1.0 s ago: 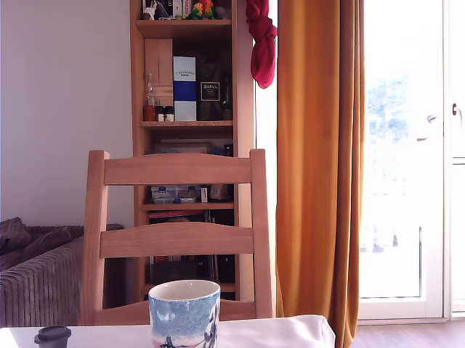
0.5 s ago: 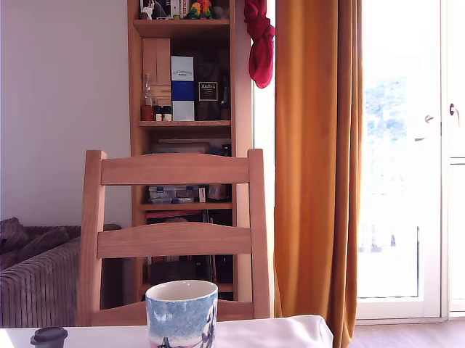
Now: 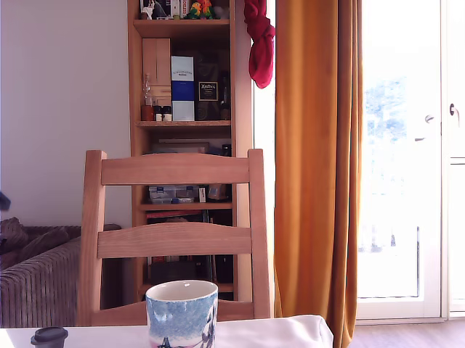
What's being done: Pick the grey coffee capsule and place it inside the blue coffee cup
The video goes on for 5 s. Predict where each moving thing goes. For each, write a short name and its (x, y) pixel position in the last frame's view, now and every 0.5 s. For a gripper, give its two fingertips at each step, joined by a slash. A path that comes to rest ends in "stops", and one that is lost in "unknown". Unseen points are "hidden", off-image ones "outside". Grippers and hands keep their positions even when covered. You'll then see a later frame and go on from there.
grey coffee capsule: (49, 342) (49, 342) (49, 342) (49, 342) (49, 343) (49, 344) (103, 249) (153, 231) (163, 257) hidden hidden
gripper: outside/(6, 206) (4, 284)/(48, 270) (24, 314)/(81, 307) outside outside outside (105, 256)/(124, 250) (168, 225)/(186, 217) (166, 258)/(186, 252) (158, 272)/(185, 264) (146, 266)/(175, 259)

